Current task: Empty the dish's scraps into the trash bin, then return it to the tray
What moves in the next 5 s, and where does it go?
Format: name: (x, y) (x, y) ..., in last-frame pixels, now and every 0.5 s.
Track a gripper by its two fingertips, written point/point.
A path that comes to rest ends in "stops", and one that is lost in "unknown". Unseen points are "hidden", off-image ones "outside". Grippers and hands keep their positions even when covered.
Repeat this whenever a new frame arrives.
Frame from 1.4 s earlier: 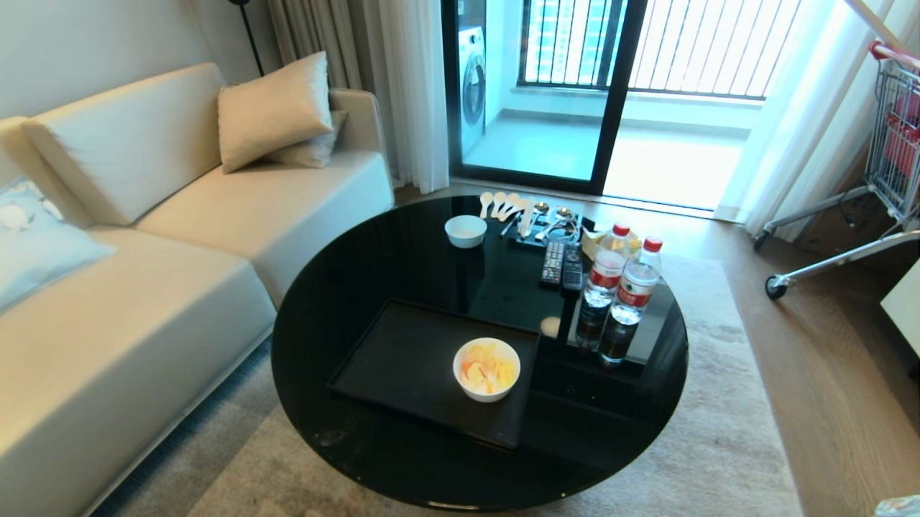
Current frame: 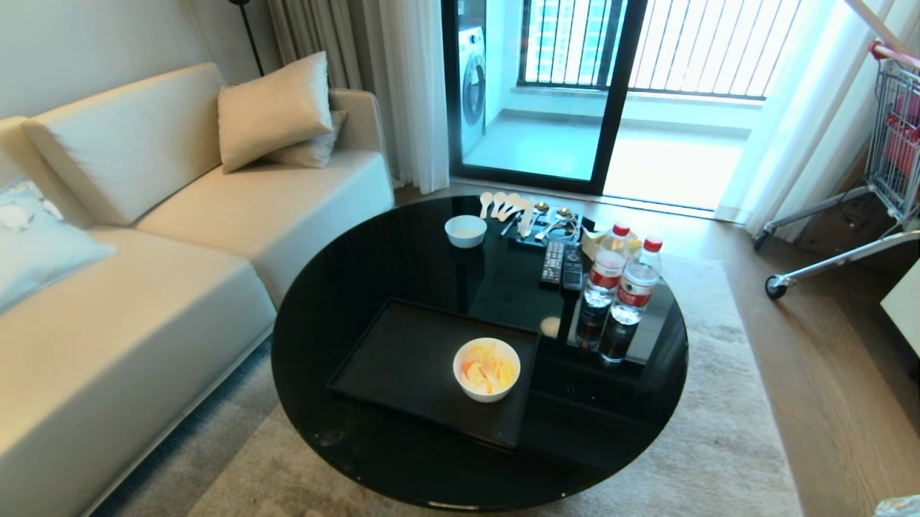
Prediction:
robot's right gripper: outside outside outside outside outside outside (887, 477)/(889, 475) (740, 388)/(740, 387) (553, 341)/(553, 340) (490, 354)/(498, 353) (474, 360)/(514, 357)

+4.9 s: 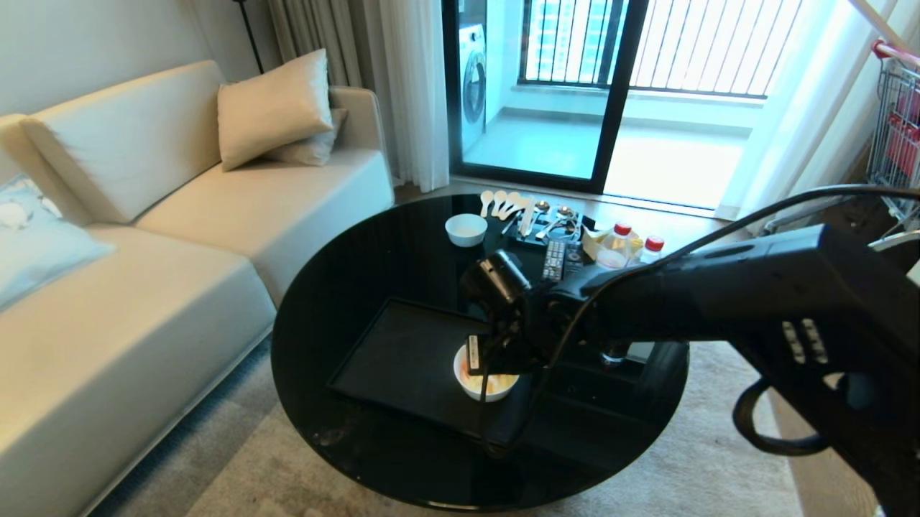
white bowl of food scraps: (486, 369) (486, 369) (486, 369) (486, 369) (487, 369) (487, 369) (491, 371) (500, 376) (508, 381) (530, 372) (574, 356)
robot's right gripper: (473, 360)/(511, 358) (485, 356)/(535, 352) (497, 347)/(550, 346) (503, 357)/(556, 355) (504, 366)/(558, 364) (511, 370)/(548, 368) (523, 378)/(524, 377) (522, 381)/(523, 381) (533, 378)/(534, 378) (558, 371)/(559, 371) (610, 354)/(612, 354)

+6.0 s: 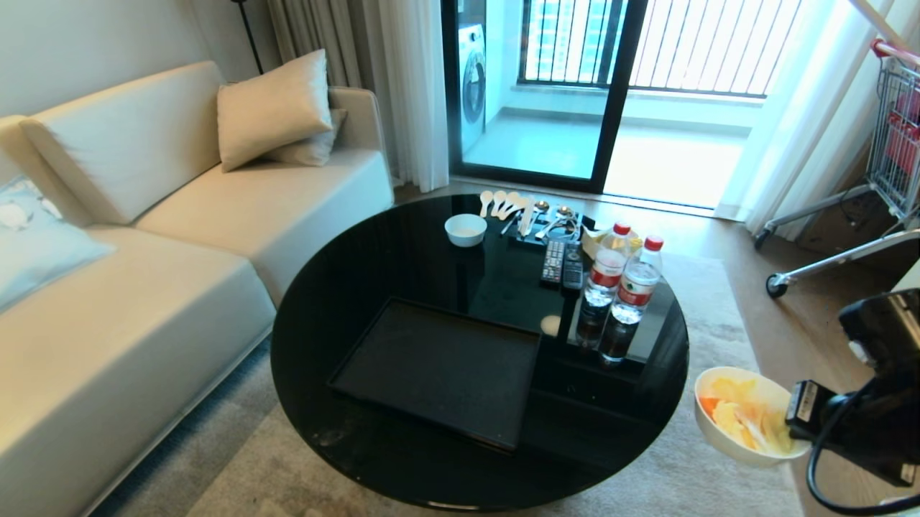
white bowl of food scraps: (750, 416) (780, 459) (792, 475) (792, 478) (791, 480) (792, 483) (796, 489) (798, 489) (799, 486) stops
robot's right gripper: (791, 435)/(792, 436) (829, 487)/(831, 488) (837, 496)/(839, 497) (836, 500)/(838, 501) (836, 501)/(838, 502) (838, 502)/(840, 503) (842, 513)/(845, 514) (843, 511)/(845, 512) (843, 500)/(845, 501) stops

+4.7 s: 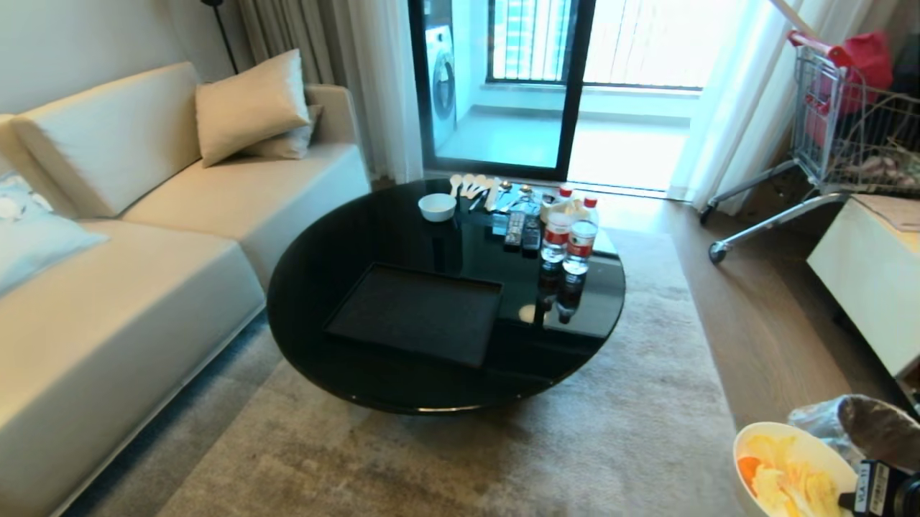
robot's right gripper: (843, 503)/(845, 504) (844, 501)/(846, 503) (846, 501)/(849, 502) (848, 503)/(850, 504) (841, 484)/(843, 485) stops

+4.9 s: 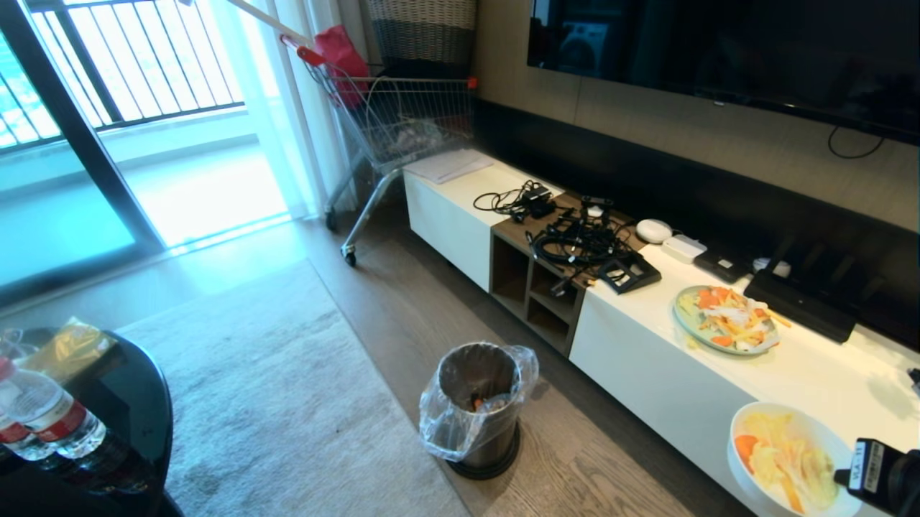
white bowl of food scraps: (795, 464) (795, 465) (793, 465) (793, 462) (780, 423) (752, 400) (739, 392) (731, 374) (726, 352) (721, 333) (669, 293)
robot's right gripper: (837, 478)/(839, 479) (838, 478)/(840, 480) (837, 479)/(839, 480) (836, 479)/(838, 480) (821, 435)/(823, 436) (789, 408)/(791, 409) (774, 397)/(776, 397) (767, 377)/(769, 378) (761, 352)/(763, 352) (759, 335)/(761, 336) (713, 290)/(715, 290)

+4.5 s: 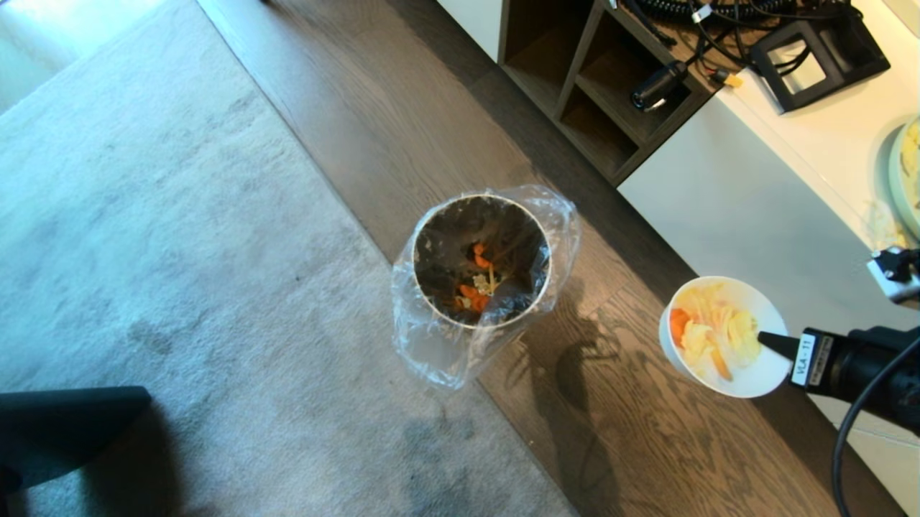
white bowl of food scraps: (724, 336) (673, 296) (621, 256) (571, 217) (556, 196) (539, 190) (521, 201) (504, 210) (503, 196) (500, 190) (505, 187)
robot's right gripper: (760, 338)/(761, 338) (717, 295)/(719, 295) (648, 219)/(650, 219) (607, 198)/(608, 197) (595, 166)/(596, 165) (570, 159)/(572, 158) (562, 161)/(563, 160) (537, 179)/(538, 178) (535, 162)/(537, 160) (531, 156)/(533, 155) (532, 154)/(533, 153)

